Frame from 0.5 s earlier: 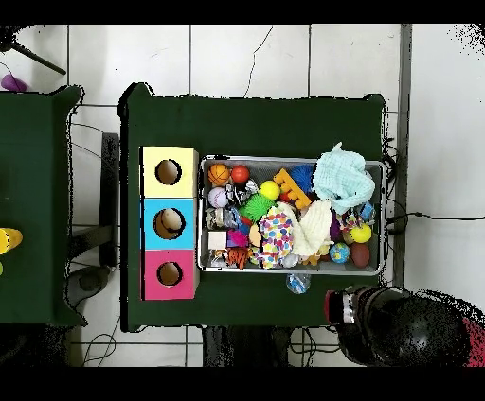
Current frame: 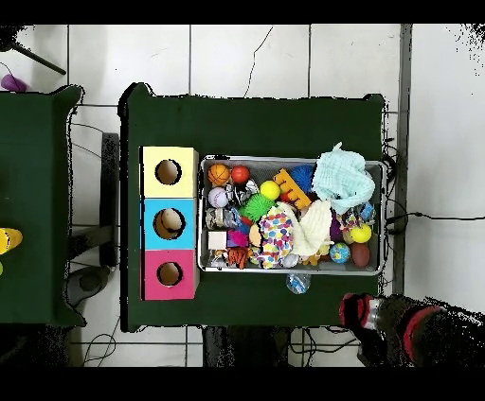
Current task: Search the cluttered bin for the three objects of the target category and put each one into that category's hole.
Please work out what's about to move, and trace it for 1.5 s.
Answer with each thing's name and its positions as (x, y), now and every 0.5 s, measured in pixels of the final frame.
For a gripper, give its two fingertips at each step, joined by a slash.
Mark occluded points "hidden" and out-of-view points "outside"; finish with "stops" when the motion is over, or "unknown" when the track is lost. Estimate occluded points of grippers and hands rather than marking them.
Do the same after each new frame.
gripper: (367, 298)/(367, 298) (371, 301)/(371, 301) (367, 305)/(367, 305) (351, 309)/(351, 309)

